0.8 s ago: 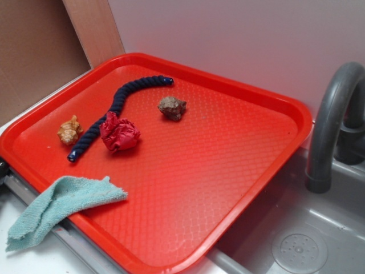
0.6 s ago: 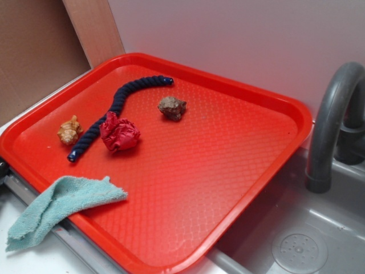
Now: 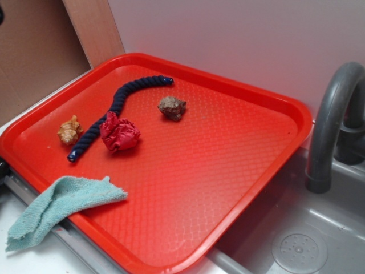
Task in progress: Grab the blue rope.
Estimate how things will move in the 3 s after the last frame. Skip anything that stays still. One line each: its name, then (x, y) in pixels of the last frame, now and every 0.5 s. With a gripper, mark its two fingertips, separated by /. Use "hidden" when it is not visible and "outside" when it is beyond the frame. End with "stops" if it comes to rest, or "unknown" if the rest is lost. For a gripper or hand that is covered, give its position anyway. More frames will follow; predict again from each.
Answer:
blue rope: (117, 106) (117, 106) (117, 106) (117, 106) (117, 106) (115, 110) (104, 88)
robot's right gripper: outside (31, 8)/(55, 10) (73, 34)/(98, 38) (96, 69)/(119, 77) (114, 83)/(136, 90) (119, 85)/(131, 90) (93, 41)/(105, 45)

